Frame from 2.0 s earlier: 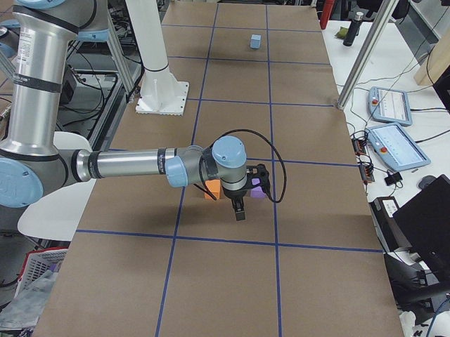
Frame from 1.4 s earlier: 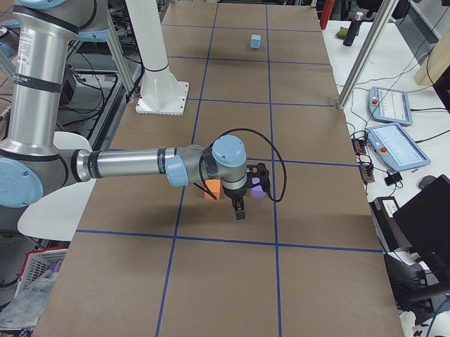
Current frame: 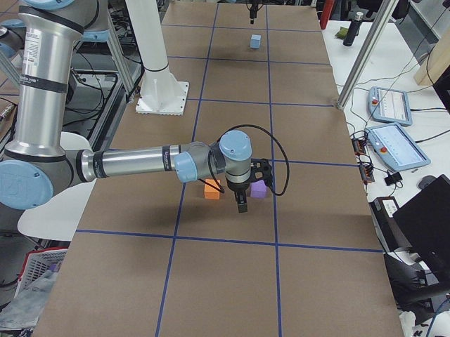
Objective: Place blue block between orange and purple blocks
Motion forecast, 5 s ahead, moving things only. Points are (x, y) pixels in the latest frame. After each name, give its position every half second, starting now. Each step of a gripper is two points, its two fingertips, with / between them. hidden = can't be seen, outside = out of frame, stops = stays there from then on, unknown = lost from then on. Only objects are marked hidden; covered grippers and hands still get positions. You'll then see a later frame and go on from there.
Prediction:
light blue block: (255, 41) (255, 41) (255, 41) (257, 43) (259, 44) (256, 58) (251, 78) (246, 91) (241, 96) stops
robot's left gripper: (254, 18)/(251, 23) (254, 30)/(252, 36) (253, 37)/(251, 44) (255, 44)/(253, 49) (256, 45)/(255, 48) (257, 58)/(258, 62) (248, 85)/(249, 90) (240, 95)/(240, 101) (241, 88)/(242, 97) (247, 58)/(246, 67) (259, 25)/(255, 34)
robot's right gripper: (238, 187)/(242, 209) (238, 187)/(242, 208) (238, 187)/(242, 209) (238, 187)/(242, 209) (238, 186)/(242, 208) (238, 186)/(242, 208) (238, 186)/(242, 208) (238, 186)/(242, 208) (238, 185)/(242, 207) (245, 162)/(248, 182) (251, 126)/(252, 145)

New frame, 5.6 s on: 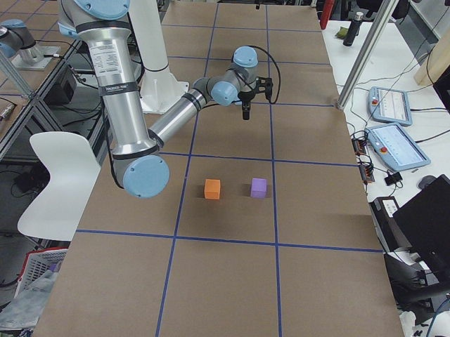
light blue block: (240, 97) (240, 97) (240, 97) (240, 97) (242, 98) (247, 101) (253, 105) (256, 113) (249, 140) (243, 167) (238, 181)
robot's left gripper: outside/(256, 6) outside stops
robot's right gripper: (245, 99)/(245, 115) (239, 89)/(239, 102) (240, 86)/(240, 98) (241, 88)/(242, 99) (239, 92)/(240, 102) (239, 96)/(240, 102) (248, 97)/(248, 104) (256, 114)/(257, 123) (251, 153)/(252, 162) (243, 171)/(242, 182) (235, 179)/(235, 189)

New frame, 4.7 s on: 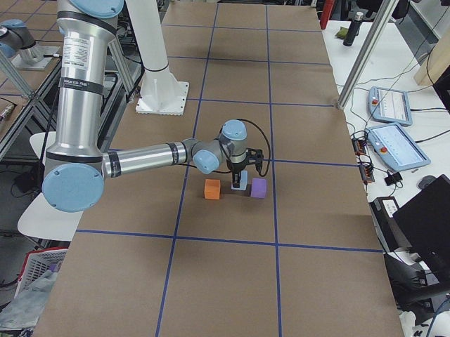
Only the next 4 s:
light blue block: (240, 180) (237, 183) (234, 185) (232, 186) hidden hidden hidden hidden hidden
robot's right gripper: (239, 175)/(239, 186) (234, 182)/(233, 192) (233, 179)/(234, 193) (237, 174)/(239, 192) (242, 186)/(246, 206) (233, 197)/(238, 220) stops

